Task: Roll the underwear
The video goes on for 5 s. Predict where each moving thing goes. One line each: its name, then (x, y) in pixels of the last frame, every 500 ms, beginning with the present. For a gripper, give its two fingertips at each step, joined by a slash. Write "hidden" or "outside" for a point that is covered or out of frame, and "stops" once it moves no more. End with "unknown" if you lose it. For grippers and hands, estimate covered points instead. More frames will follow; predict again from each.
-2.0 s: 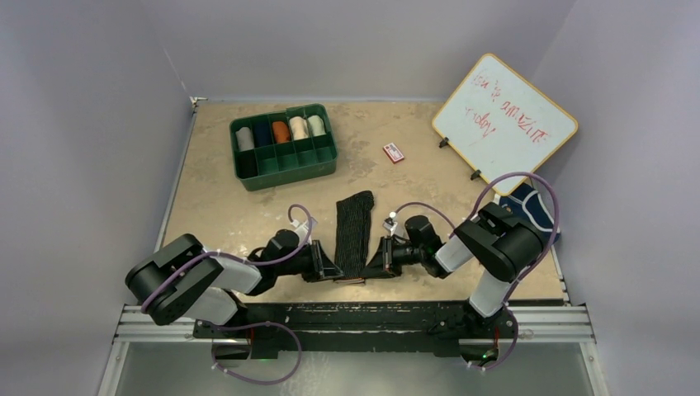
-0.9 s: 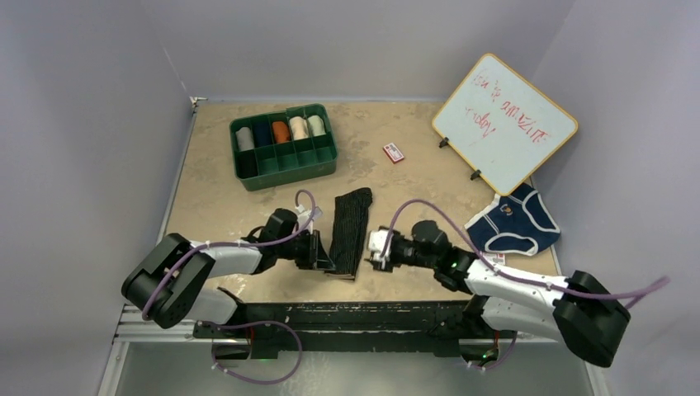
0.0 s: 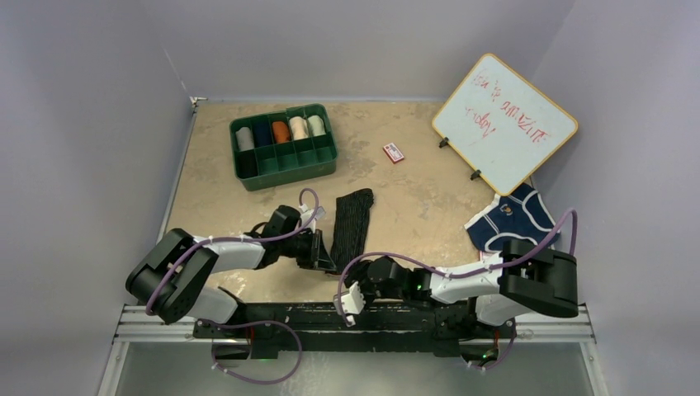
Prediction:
robot's left gripper: (334, 268)/(335, 268) (334, 268)/(335, 268) (321, 260)/(332, 259) (307, 260)/(319, 256) (307, 258)/(319, 255) (308, 259)/(320, 256) (313, 257)/(324, 257) (317, 260)/(327, 263) (324, 265)/(335, 269) (328, 258)/(336, 261) (331, 258)/(333, 259)
robot's right gripper: (351, 280)/(346, 269) (349, 274)/(349, 272) (345, 275)/(345, 273) (345, 271)/(345, 269) (344, 277)/(345, 275) (344, 272)/(344, 272) (349, 266)/(349, 266) (351, 265)/(352, 265) (351, 264)/(352, 264) (351, 263)/(352, 263) (348, 257)/(355, 259)

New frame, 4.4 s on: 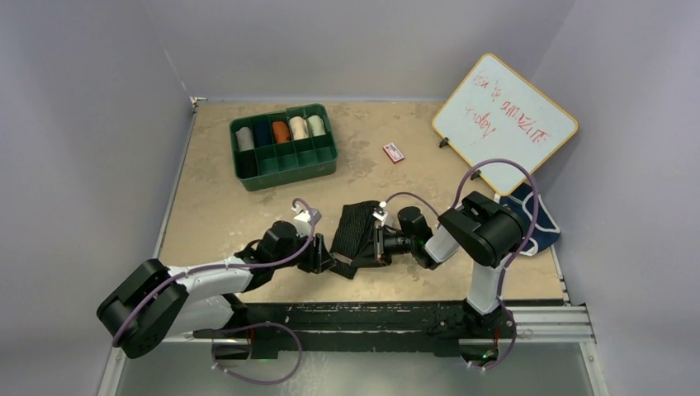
robot's right gripper: (351, 263)/(352, 264) (349, 257)/(355, 259) (362, 235)/(379, 227) (363, 253)/(376, 233) (347, 280)/(346, 261) (349, 284)/(346, 269) (346, 277)/(344, 267) (346, 268)/(346, 267) (344, 270)/(344, 269) stops

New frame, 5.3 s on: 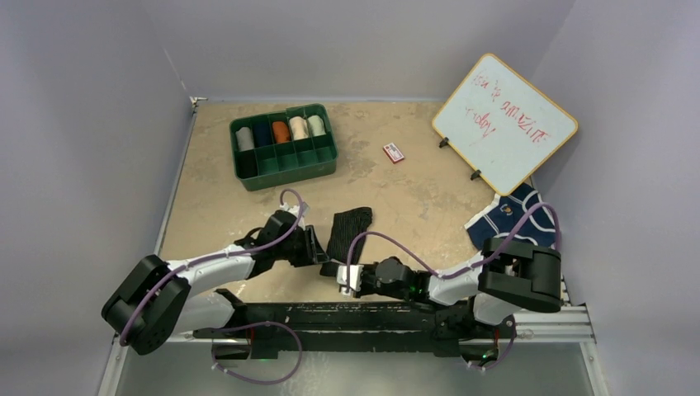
black pinstriped underwear: (346, 243) (341, 247) (338, 256) (341, 257) (344, 256) (346, 256) (347, 255) (348, 255) stops
robot's left gripper: (321, 260)/(327, 258) (312, 260)/(322, 258) (302, 254)/(314, 252) (304, 256)/(316, 253) (311, 261)/(322, 261) (316, 274)/(326, 274) (321, 269)/(327, 269) (323, 267)/(329, 266) (321, 262)/(331, 262) (324, 259)/(334, 258) (327, 256)/(332, 255)

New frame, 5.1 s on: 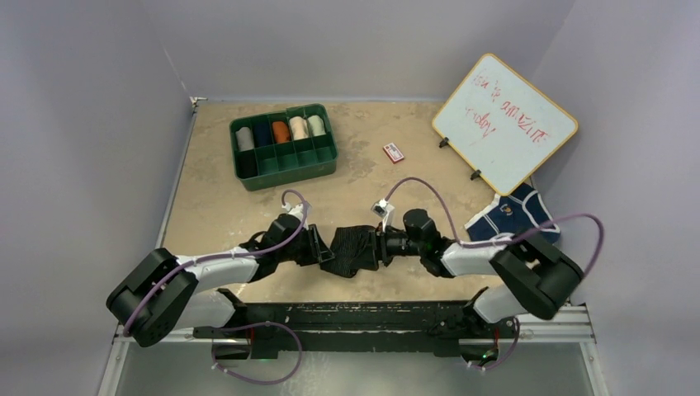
black pinstriped underwear: (351, 251) (350, 251) (350, 251) (349, 249) (347, 248) (335, 259) (335, 262) (337, 262) (339, 261) stops
robot's left gripper: (327, 256)/(333, 255) (327, 256)/(333, 256) (327, 257)/(333, 256) (327, 257)/(333, 256) (325, 257)/(332, 256) (310, 255)/(322, 252) (302, 255)/(314, 251) (300, 255)/(313, 252) (310, 258)/(322, 258) (315, 261)/(326, 262) (317, 259)/(327, 259)
robot's right gripper: (350, 263)/(357, 257) (346, 272)/(352, 255) (340, 284)/(340, 262) (340, 274)/(341, 258) (341, 269)/(341, 263) (334, 281)/(335, 275) (333, 279)/(334, 274) (333, 275)/(335, 273) (337, 273)/(339, 271) stops

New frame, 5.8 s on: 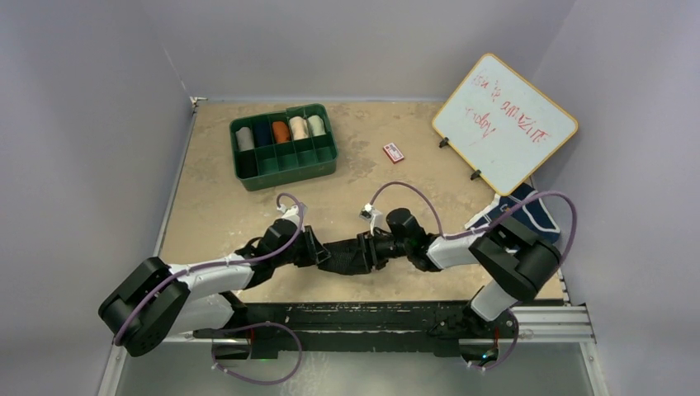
robot's left gripper: (325, 254)/(329, 254) (325, 254)/(328, 254) (324, 255)/(328, 255) (324, 255)/(328, 255) (318, 255)/(325, 254) (306, 250)/(317, 249) (311, 256)/(322, 256) (313, 259)/(324, 259) (312, 257)/(324, 256) (320, 253)/(325, 252) (322, 249)/(326, 248)
robot's right gripper: (345, 271)/(353, 267) (355, 258)/(364, 248) (337, 277)/(340, 256) (338, 274)/(339, 257) (336, 269)/(336, 265) (330, 269)/(331, 266) (329, 265)/(330, 264) (330, 264)/(331, 262) (330, 263)/(331, 262) (330, 261)/(333, 258) (335, 261)/(343, 252)

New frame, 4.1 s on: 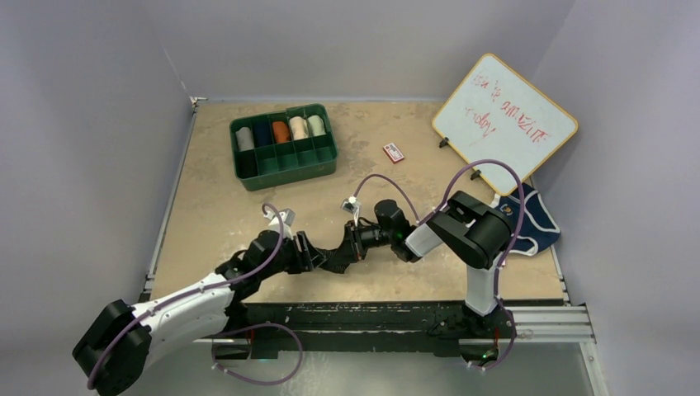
black pinstriped underwear: (337, 259) (336, 257) (336, 256) (336, 255) (333, 256) (328, 260) (325, 261) (324, 262) stops
robot's left gripper: (313, 257)/(325, 256) (321, 252)/(326, 251) (323, 248)/(327, 247) (323, 247)/(327, 246) (319, 249)/(324, 248) (300, 257)/(316, 252) (293, 256)/(309, 250) (307, 271)/(320, 264) (322, 266)/(333, 257) (324, 262)/(333, 252) (317, 254)/(323, 240)
robot's right gripper: (330, 263)/(331, 262) (331, 260)/(335, 256) (339, 259)/(348, 248) (334, 261)/(343, 241) (338, 253)/(339, 251) (335, 260)/(335, 259) (334, 261)/(335, 260) (333, 261)/(334, 260) (331, 261)/(332, 261) (329, 260)/(330, 259) (327, 265)/(328, 265)

